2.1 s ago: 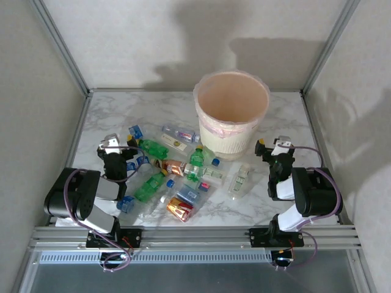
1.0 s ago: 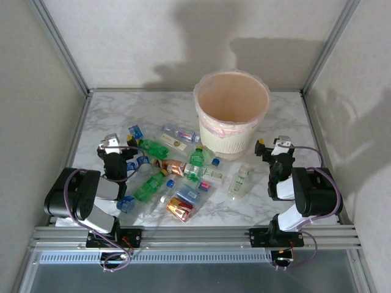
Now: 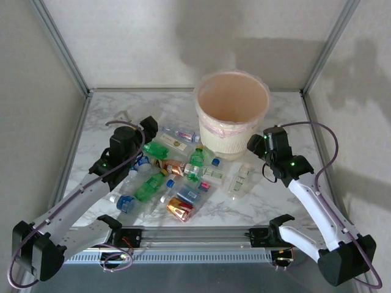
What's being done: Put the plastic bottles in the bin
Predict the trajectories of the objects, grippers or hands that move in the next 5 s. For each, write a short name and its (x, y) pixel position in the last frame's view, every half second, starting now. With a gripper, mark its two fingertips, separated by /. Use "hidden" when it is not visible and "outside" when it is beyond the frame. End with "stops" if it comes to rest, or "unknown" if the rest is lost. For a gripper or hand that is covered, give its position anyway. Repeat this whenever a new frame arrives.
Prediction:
clear bottle with pale label: (239, 181) (239, 181) (239, 181) (243, 181) (248, 180) (276, 145) (273, 96) (243, 98) hidden hidden hidden
robot's left gripper: (135, 127)/(150, 118) (138, 134)/(153, 125) (137, 137)/(151, 127) (140, 137)/(153, 127) (139, 137)/(153, 127) (137, 137)/(150, 126) (133, 136)/(146, 125) (126, 138)/(139, 126) (117, 143)/(131, 127) (117, 130)/(136, 118) (121, 141)/(132, 122)
robot's right gripper: (254, 141)/(268, 149) (234, 172)/(250, 178) (234, 179)/(251, 186) (237, 182)/(253, 189) (241, 183)/(252, 188) (262, 149)/(273, 157) (260, 81)/(272, 88) (235, 90)/(250, 95) (226, 89)/(245, 95) (191, 117)/(210, 117) (187, 123)/(205, 123)

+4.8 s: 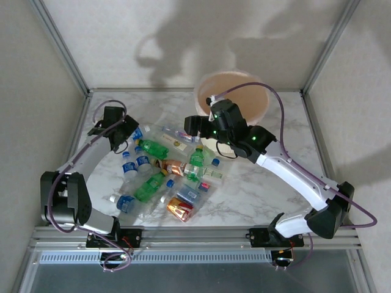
small blue-label bottle with white cap: (131, 133) (131, 133) (131, 132) (131, 130) (129, 130) (126, 104) (165, 90) (215, 81) (226, 117) (230, 119) (235, 121)
robot's left gripper: (118, 141)/(131, 125) (125, 142)/(133, 123) (127, 137)/(135, 119) (126, 137)/(134, 122) (125, 136)/(131, 125) (121, 115)/(128, 104) (155, 62)/(164, 50) (211, 76)/(222, 69) (216, 88)/(234, 80) (180, 79)/(200, 70) (133, 111)/(148, 99)
robot's right gripper: (188, 122)/(206, 122) (185, 124)/(203, 124) (184, 126)/(202, 126) (183, 127)/(202, 126) (185, 126)/(203, 126) (193, 123)/(212, 124) (238, 109)/(260, 115) (241, 126)/(263, 132) (237, 129)/(258, 134) (208, 139)/(229, 137) (195, 164)/(216, 156)

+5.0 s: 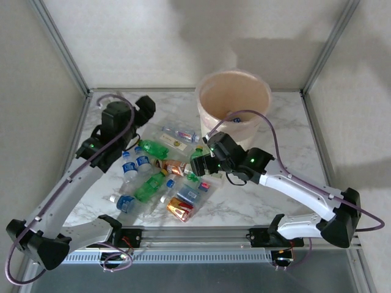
clear bottle with green and white label: (206, 173) (206, 173) (206, 172) (205, 168) (202, 160) (200, 151) (205, 108) (226, 82) (232, 106) hidden hidden
robot's left gripper: (133, 112)/(148, 100) (140, 126)/(154, 114) (143, 129)/(157, 118) (143, 130)/(158, 119) (143, 132)/(157, 120) (142, 134)/(156, 122) (142, 135)/(155, 122) (139, 135)/(152, 123) (130, 143)/(143, 128) (118, 156)/(132, 140) (116, 177)/(129, 162)
robot's right gripper: (195, 164)/(216, 156) (199, 172)/(220, 164) (198, 177)/(217, 167) (197, 180)/(213, 171) (198, 180)/(210, 173) (193, 168)/(205, 162) (188, 122)/(202, 119) (227, 75)/(242, 78) (223, 89)/(241, 92) (212, 92)/(234, 94) (189, 113)/(211, 109)

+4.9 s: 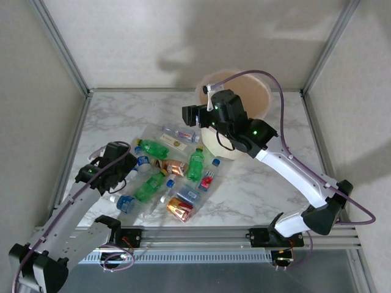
large blue-label bottle with white cap: (131, 205) (131, 205) (131, 205) (131, 205) (131, 205) (131, 205) (131, 206) (132, 207) (134, 207) (134, 192) (146, 163)
robot's left gripper: (116, 176)/(129, 160) (118, 169)/(133, 154) (116, 124)/(134, 110) (105, 121)/(122, 107) (104, 126)/(120, 112) (103, 130)/(119, 115) (103, 130)/(118, 114) (103, 132)/(118, 117) (104, 136)/(119, 121) (105, 137)/(119, 122) (101, 126)/(116, 110)
robot's right gripper: (186, 109)/(209, 105) (180, 124)/(201, 118) (141, 194)/(155, 178) (130, 212)/(141, 195) (127, 212)/(137, 195) (123, 213)/(133, 195) (128, 216)/(138, 197) (133, 219)/(142, 200) (134, 221)/(143, 204) (135, 217)/(143, 203) (140, 184)/(152, 172)

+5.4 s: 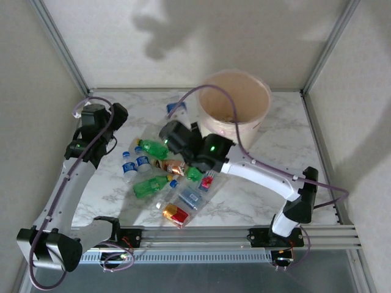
large blue-label bottle with white cap: (179, 118) (236, 87) (224, 109) (215, 117) (215, 117) (215, 117) (215, 117) (215, 117) (215, 117) (215, 117) hidden
bottle with red and gold label: (174, 214) (174, 214) (174, 214) (174, 214) (174, 214) (173, 215) (171, 212) (175, 162) (197, 132) (224, 112) (226, 113)
robot's left gripper: (105, 124)/(119, 109) (143, 134)/(160, 126) (146, 138)/(163, 131) (134, 140)/(151, 131) (126, 145)/(142, 134) (126, 146)/(142, 136) (127, 146)/(143, 135) (127, 146)/(143, 135) (127, 146)/(143, 135) (128, 148)/(144, 138) (121, 151)/(137, 139)
robot's right gripper: (172, 134)/(188, 128) (221, 99)/(237, 101) (216, 100)/(239, 102) (166, 182)/(184, 169) (160, 220)/(174, 205) (165, 221)/(178, 207) (169, 218)/(178, 208) (160, 171)/(173, 163) (220, 90)/(236, 93) (221, 92)/(240, 97) (204, 94)/(227, 96)

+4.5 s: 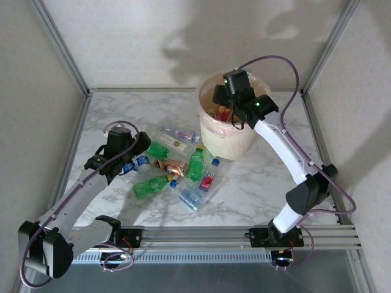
blue-label bottle with blue cap: (129, 168) (129, 168) (129, 168) (129, 168) (129, 168) (129, 168) (128, 168) (126, 168) (138, 139) (150, 110) (182, 91)
robot's left gripper: (128, 148)/(144, 138) (121, 151)/(137, 139) (115, 158)/(131, 146) (119, 173)/(133, 162) (119, 176)/(133, 165) (113, 178)/(126, 165) (117, 177)/(128, 165) (118, 174)/(127, 165) (118, 172)/(125, 164) (123, 135)/(132, 128) (184, 90)/(193, 86)
robot's right gripper: (221, 93)/(240, 97) (203, 95)/(226, 97) (190, 131)/(210, 128) (189, 140)/(208, 138) (189, 141)/(208, 138) (188, 143)/(207, 140) (188, 144)/(207, 141) (195, 139)/(214, 138) (201, 137)/(221, 137) (223, 134)/(243, 138) (234, 145)/(253, 151)

